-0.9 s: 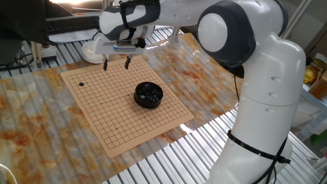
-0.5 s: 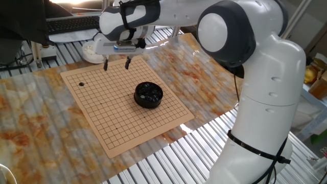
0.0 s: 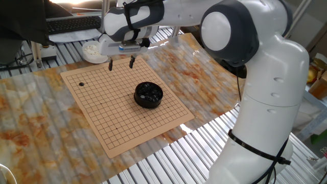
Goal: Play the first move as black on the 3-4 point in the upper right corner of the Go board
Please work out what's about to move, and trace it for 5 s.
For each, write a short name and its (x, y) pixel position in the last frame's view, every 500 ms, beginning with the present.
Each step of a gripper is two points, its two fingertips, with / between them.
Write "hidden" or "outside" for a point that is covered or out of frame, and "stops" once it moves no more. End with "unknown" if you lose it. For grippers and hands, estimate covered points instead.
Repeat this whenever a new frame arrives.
gripper: (129, 68)/(111, 70) (131, 66)/(113, 70) (131, 66)/(114, 69) (131, 66)/(114, 69) (131, 66)/(114, 69) (131, 66)/(114, 69) (123, 68)/(123, 68) (123, 68)/(123, 68) (124, 66)/(124, 66) (127, 65)/(127, 65) (134, 61)/(134, 61)

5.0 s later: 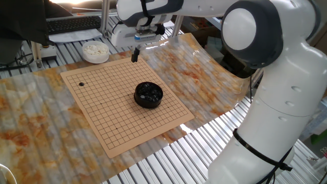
gripper: (134, 61)/(134, 61) (135, 62)/(135, 62) (136, 61)/(136, 61) (137, 60)/(137, 60) (137, 60)/(137, 60) (138, 57)/(138, 57) (142, 48)/(142, 48) (147, 45)/(147, 45) (149, 45)/(149, 45) (154, 44)/(154, 44) (155, 47)/(155, 47)

